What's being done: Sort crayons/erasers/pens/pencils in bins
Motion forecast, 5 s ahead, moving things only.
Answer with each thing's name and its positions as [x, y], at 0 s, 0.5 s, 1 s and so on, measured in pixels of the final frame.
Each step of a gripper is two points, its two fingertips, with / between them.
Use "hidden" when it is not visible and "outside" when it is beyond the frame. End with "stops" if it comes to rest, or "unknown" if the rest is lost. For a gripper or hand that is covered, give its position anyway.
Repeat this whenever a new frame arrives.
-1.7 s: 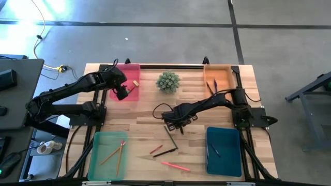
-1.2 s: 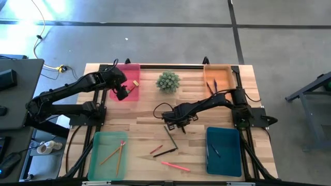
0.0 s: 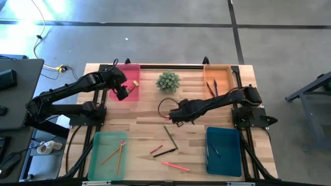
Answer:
black pen: [189, 115] [202, 101] [216, 87] [216, 87] [216, 88] stops
robot's left gripper: [124, 81]/[127, 86] [125, 83]/[128, 88] [136, 82]/[138, 88] [146, 82]/[148, 89] [153, 99]/[154, 106] [153, 117]/[154, 123] [143, 114]/[144, 120] [144, 123]/[146, 129] [150, 136]/[152, 141] [151, 139]/[153, 144] [153, 143]/[155, 147]
robot's right gripper: [189, 115]/[190, 115] [203, 93]/[203, 93] [216, 80]/[216, 80] [216, 81]/[216, 81] [218, 83]/[219, 83] [217, 86]/[218, 86] [210, 84]/[214, 84] stops

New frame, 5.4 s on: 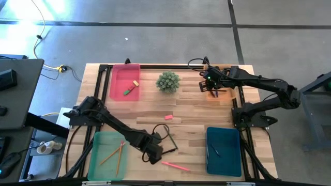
robot's left gripper: [152, 147]/[154, 151] [151, 147]/[153, 151] [150, 147]/[151, 151] [150, 148]/[150, 148] [151, 149]/[151, 149] [156, 149]/[156, 149] [163, 144]/[163, 144] [177, 134]/[177, 134] [191, 125]/[191, 125] [196, 120]/[196, 120] [198, 117]/[198, 117]
robot's right gripper: [207, 84]/[212, 83] [207, 85]/[212, 84] [208, 85]/[212, 83] [208, 86]/[212, 83] [211, 104]/[214, 101] [207, 116]/[209, 112] [205, 126]/[206, 122] [203, 122]/[204, 118] [203, 110]/[205, 107] [202, 108]/[203, 105] [199, 111]/[200, 108]

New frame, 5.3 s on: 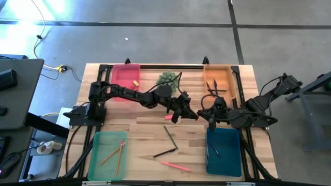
red crayon: [200, 115] [201, 118] hidden hidden hidden hidden hidden hidden hidden [229, 138] [229, 138]
robot's left gripper: [198, 117]/[198, 117] [198, 119]/[197, 120] [192, 122]/[192, 125] [189, 123]/[189, 125] [188, 123]/[188, 125] [180, 124]/[181, 128] [178, 126]/[178, 129] [170, 123]/[168, 126] [170, 126]/[167, 130] [170, 129]/[167, 132] [169, 130]/[166, 133]
robot's right gripper: [198, 112]/[198, 112] [198, 115]/[198, 115] [208, 125]/[209, 125] [216, 140]/[216, 139] [220, 146]/[220, 145] [220, 149]/[223, 146] [215, 146]/[218, 144] [213, 139]/[216, 137] [210, 135]/[213, 133] stops

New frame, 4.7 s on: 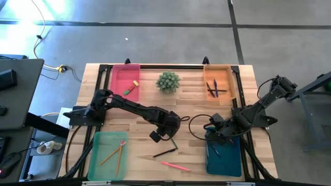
dark green pencil: [171, 137] [171, 137] [171, 138] [171, 138] [170, 137] [167, 135] [155, 134] stops
robot's left gripper: [170, 129]/[167, 133] [168, 130]/[165, 133] [167, 129]/[165, 131] [166, 132]/[166, 132] [165, 133]/[165, 133] [162, 132]/[162, 132] [151, 129]/[151, 129] [148, 131]/[148, 133] [151, 132]/[150, 137] stops
robot's right gripper: [210, 134]/[213, 132] [210, 134]/[213, 132] [210, 134]/[213, 132] [210, 134]/[213, 132] [210, 134]/[213, 132] [208, 135]/[211, 133] [200, 132]/[202, 129] [194, 125]/[197, 122] stops

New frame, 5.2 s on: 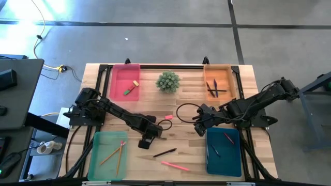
dark green pencil: [154, 135] [151, 134] [141, 133] [122, 136] [115, 140] [113, 143] stops
robot's left gripper: [151, 134]/[151, 135] [152, 134]/[152, 134] [139, 134]/[139, 134] [119, 139]/[119, 139] [106, 146]/[106, 146] [108, 147]/[108, 147] [107, 145]/[109, 149] [108, 136]/[110, 141] [117, 119]/[119, 122] [120, 110]/[122, 114] [119, 112]/[122, 115]
robot's right gripper: [194, 124]/[196, 122] [194, 124]/[196, 122] [193, 124]/[195, 121] [183, 113]/[184, 111] [177, 104]/[179, 101] [171, 106]/[172, 102] [168, 111]/[169, 107] [168, 115]/[168, 110] [169, 119]/[168, 113] [170, 121]/[169, 115] [170, 119]/[170, 116]

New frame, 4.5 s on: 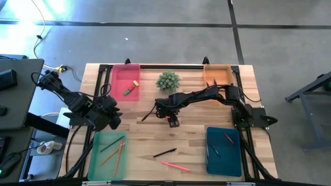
pink eraser: [169, 117] [168, 116] [168, 116] [168, 116] [167, 115] [161, 111] [154, 106] [148, 101] [146, 97] [146, 97] hidden
robot's left gripper: [120, 110]/[122, 114] [119, 112]/[122, 115] [118, 113]/[121, 116] [118, 115]/[120, 118] [118, 115]/[120, 118] [118, 115]/[120, 118] [125, 107]/[127, 110] [135, 97]/[138, 98] [142, 94]/[145, 96] stops
robot's right gripper: [170, 121]/[169, 115] [170, 119]/[170, 116] [170, 118]/[170, 117] [170, 117]/[170, 116] [168, 116]/[168, 115] [165, 114]/[165, 113] [153, 108]/[153, 107] [149, 103]/[149, 102] [147, 98]/[148, 97] stops

